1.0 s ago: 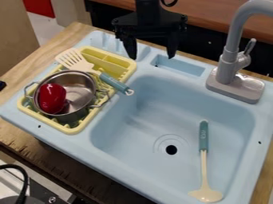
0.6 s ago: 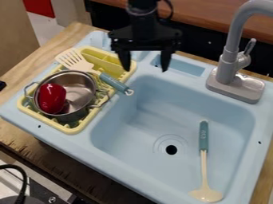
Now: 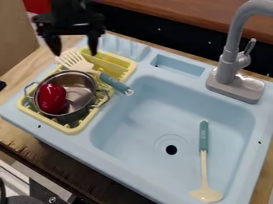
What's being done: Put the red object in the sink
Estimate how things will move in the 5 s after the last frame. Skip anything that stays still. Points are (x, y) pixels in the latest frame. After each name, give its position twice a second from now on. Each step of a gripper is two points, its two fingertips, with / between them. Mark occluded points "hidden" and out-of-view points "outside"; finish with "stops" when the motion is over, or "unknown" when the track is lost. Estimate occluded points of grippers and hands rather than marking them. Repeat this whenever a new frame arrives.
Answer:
red toy pepper: (52, 98) (52, 98) (52, 98) (52, 98) (52, 98) (55, 97) (59, 98) (59, 99) (64, 94) (67, 75) (92, 60)
black robot gripper: (58, 55)/(93, 55) (24, 60)/(59, 60) (23, 72)/(58, 71) (27, 81)/(63, 79) (34, 92)/(70, 90) (39, 100)/(75, 96) (42, 101)/(79, 97) (43, 108)/(78, 104) (48, 102)/(82, 98) (51, 84)/(87, 79) (76, 70)/(114, 65)

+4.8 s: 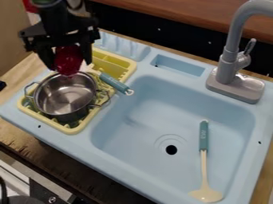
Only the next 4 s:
red toy pepper: (68, 60) (124, 69) (165, 110) (170, 138) (159, 149) (152, 150) (144, 150) (149, 149) (153, 148)
black robot gripper: (52, 70)/(89, 64) (108, 78)/(146, 74) (146, 117)/(185, 116) (152, 143)/(189, 143) (143, 154)/(177, 153) (135, 153)/(170, 151) (127, 152)/(163, 149) (128, 143)/(167, 138) (130, 134)/(170, 128)

